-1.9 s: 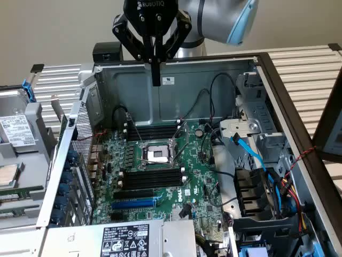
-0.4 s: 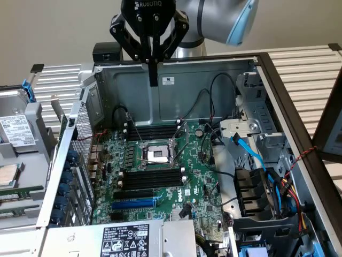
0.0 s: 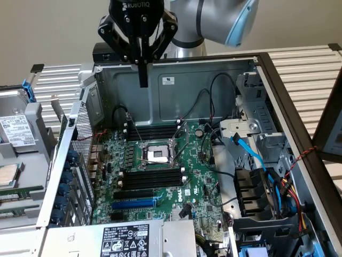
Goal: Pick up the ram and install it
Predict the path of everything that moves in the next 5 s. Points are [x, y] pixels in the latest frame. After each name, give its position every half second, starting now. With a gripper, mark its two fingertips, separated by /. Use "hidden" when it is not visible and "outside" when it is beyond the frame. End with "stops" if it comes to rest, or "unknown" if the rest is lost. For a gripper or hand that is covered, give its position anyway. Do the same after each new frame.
black Robotiq two-finger gripper: [142, 87]/[146, 87] [130, 88]/[134, 88] [117, 89]/[122, 89] [105, 90]/[109, 90] [92, 91]/[96, 91] [79, 93]/[83, 92] [66, 94]/[70, 93] [53, 94]/[57, 94] [40, 96]/[44, 96] [27, 99]/[31, 98] [14, 101]/[19, 101]

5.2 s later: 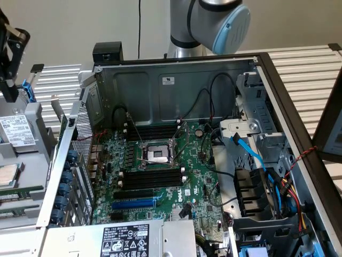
black Robotiq two-finger gripper: [9, 102]/[13, 102] [2, 105]/[4, 104] outside outside outside outside outside outside outside outside outside

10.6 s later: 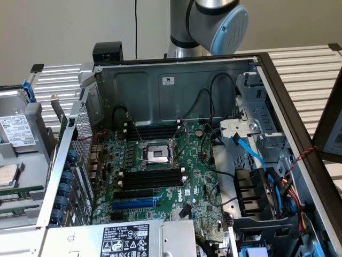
black Robotiq two-finger gripper: outside outside outside outside outside [1, 138]/[0, 154] [3, 142]/[0, 159] [5, 146]/[0, 163] [6, 150]/[0, 168] [8, 155]/[0, 173] [8, 160]/[0, 178]

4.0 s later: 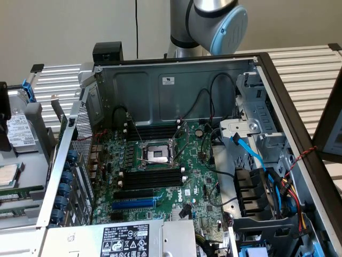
black Robotiq two-finger gripper: [6, 150]/[0, 168] [8, 155]/[0, 173] [8, 160]/[0, 178] [9, 165]/[0, 184] [10, 172]/[1, 191] [11, 178]/[2, 198] [13, 183]/[4, 202] [14, 185]/[6, 204] [16, 187]/[8, 205] [17, 189]/[9, 207] [18, 191]/[10, 208]

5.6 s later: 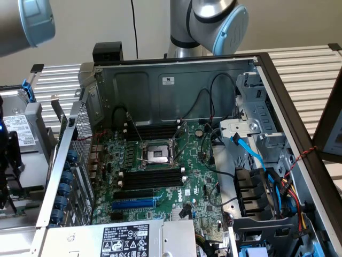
black Robotiq two-finger gripper: [19, 194]/[12, 210] [19, 197]/[12, 212] [19, 201]/[13, 215] [19, 202]/[13, 215] [19, 204]/[15, 213] [18, 205]/[16, 210] [18, 206]/[16, 210] stops

